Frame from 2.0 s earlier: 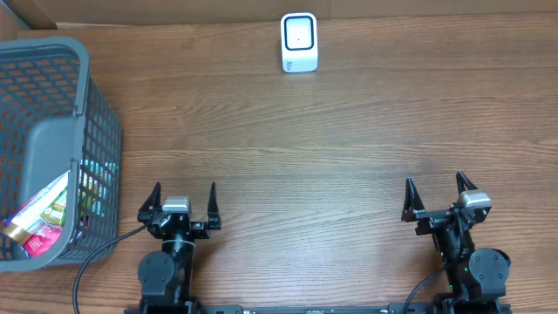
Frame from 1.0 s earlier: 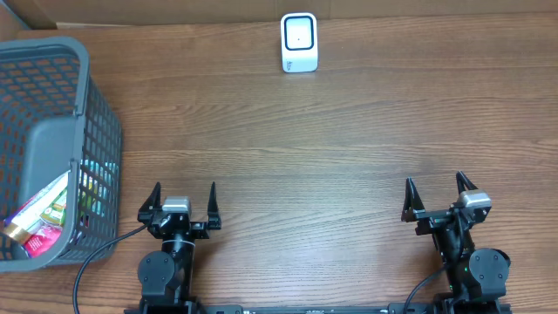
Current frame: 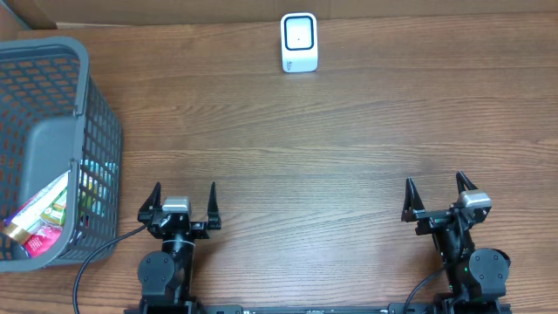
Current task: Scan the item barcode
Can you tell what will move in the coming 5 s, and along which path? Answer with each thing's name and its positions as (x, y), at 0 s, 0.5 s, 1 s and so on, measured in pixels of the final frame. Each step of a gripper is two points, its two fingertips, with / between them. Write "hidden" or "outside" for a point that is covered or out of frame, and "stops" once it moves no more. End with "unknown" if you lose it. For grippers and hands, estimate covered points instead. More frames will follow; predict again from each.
robot's left gripper: (162, 184)/(209, 185) (162, 184)/(209, 185) (174, 181)/(220, 187) (184, 181)/(228, 190) (191, 176)/(236, 193) (174, 155)/(226, 171) (101, 111)/(170, 115) outside/(45, 119) (2, 194)/(38, 152) (33, 215)/(62, 175) (52, 225)/(78, 187)
robot's right gripper: (407, 180)/(454, 173) (407, 180)/(454, 173) (408, 179)/(455, 173) (406, 180)/(451, 173) (421, 179)/(471, 170) (435, 177)/(491, 164) (412, 149)/(461, 140) (399, 141)/(444, 136) (394, 140)/(438, 136) (391, 140)/(434, 138) (390, 141)/(432, 138)

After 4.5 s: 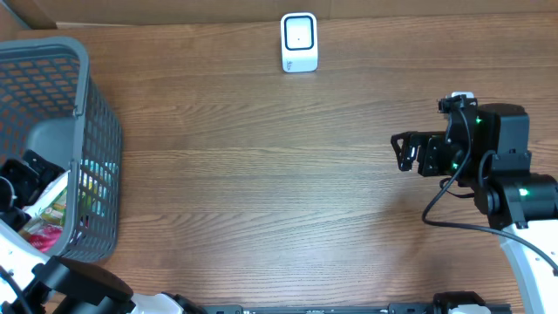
green snack pouch: (68, 201) (68, 201) (69, 200) (71, 198) (73, 197) (73, 190) (21, 135) (58, 83) (208, 99) (293, 147) (294, 165)
robot's left gripper: (31, 213)/(61, 173) (51, 225)/(78, 187) (52, 218)/(73, 182) (62, 230)/(82, 194) (68, 210)/(70, 206) (62, 203)/(62, 203) outside (51, 108)/(51, 108) (192, 113)/(192, 113) (277, 162)/(277, 162) (274, 191)/(283, 181)

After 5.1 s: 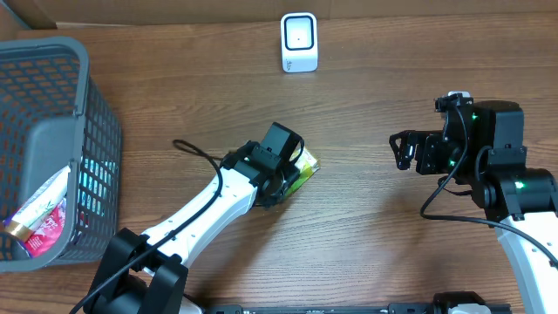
white tube with gold cap: (42, 201) (42, 201) (42, 201) (42, 201) (42, 201) (47, 202) (53, 202) (54, 200) stops
teal wipes packet: (96, 188) (96, 188) (96, 188) (96, 188) (96, 188) (101, 188) (107, 188) stops
grey plastic basket: (52, 153) (52, 153) (52, 153) (52, 153) (52, 153) (58, 153) (64, 154) stops
robot's left gripper: (277, 185)/(290, 172) (285, 137)/(313, 138) (152, 94)/(187, 87) (21, 159)/(53, 133) (24, 184)/(51, 159) (34, 183)/(60, 160) (54, 192)/(80, 174) (50, 187)/(77, 169) (9, 171)/(39, 149) (33, 184)/(68, 169) (46, 197)/(84, 185)

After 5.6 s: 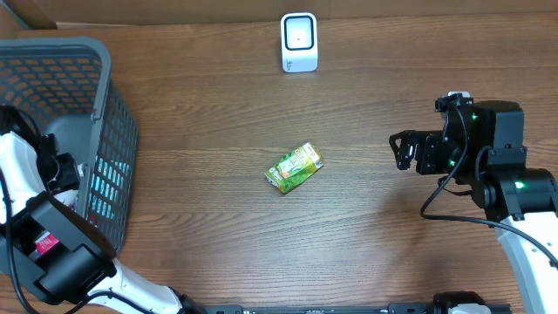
white tube with gold cap: (59, 199) (61, 197) (63, 193) (63, 193) (63, 194) (63, 194) (63, 192) (55, 178) (35, 147) (23, 87) (132, 79)
robot's left gripper: (51, 197)/(76, 189) (56, 198)/(75, 192) (63, 191)/(63, 191) (21, 144)/(32, 138) (48, 187)/(81, 168) (40, 200)/(82, 183) (51, 206)/(87, 193) (64, 201)/(73, 198) (36, 153)/(37, 152) (30, 92)/(32, 92) (140, 48)/(142, 47)

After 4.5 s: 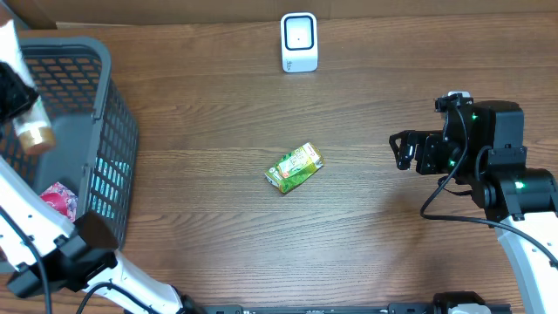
green snack pouch: (294, 167) (294, 167) (294, 167) (294, 167) (303, 170) (317, 174) (325, 177) stops
white tube with gold cap: (23, 87) (132, 79) (229, 85) (266, 142) (282, 167) (288, 172) stops
robot's left gripper: (30, 92)/(32, 92) (140, 48)/(142, 47) (237, 99)/(239, 98) (263, 149)/(264, 149) (284, 172)/(285, 172) (278, 178)/(304, 178) (255, 122)/(287, 120) (145, 72)/(188, 62) (12, 175)/(47, 139) (43, 197)/(68, 164) (80, 188)/(107, 161)

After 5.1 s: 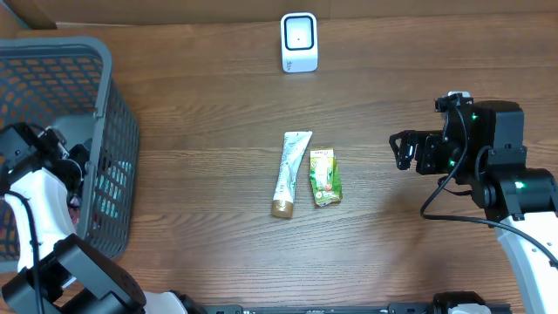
teal wipes packet: (108, 188) (108, 188) (108, 187) (100, 179) (66, 148) (26, 87) (150, 92) (248, 147) (254, 165) (261, 184) (261, 184)
robot's left gripper: (78, 182)/(108, 155) (77, 181)/(113, 160) (94, 189)/(125, 174) (113, 177)/(114, 177) (64, 137)/(65, 137) (28, 69)/(30, 68) (164, 81)/(165, 81) (250, 140)/(251, 140) (254, 172)/(261, 169) (251, 167)/(288, 155) (137, 111)/(188, 92)

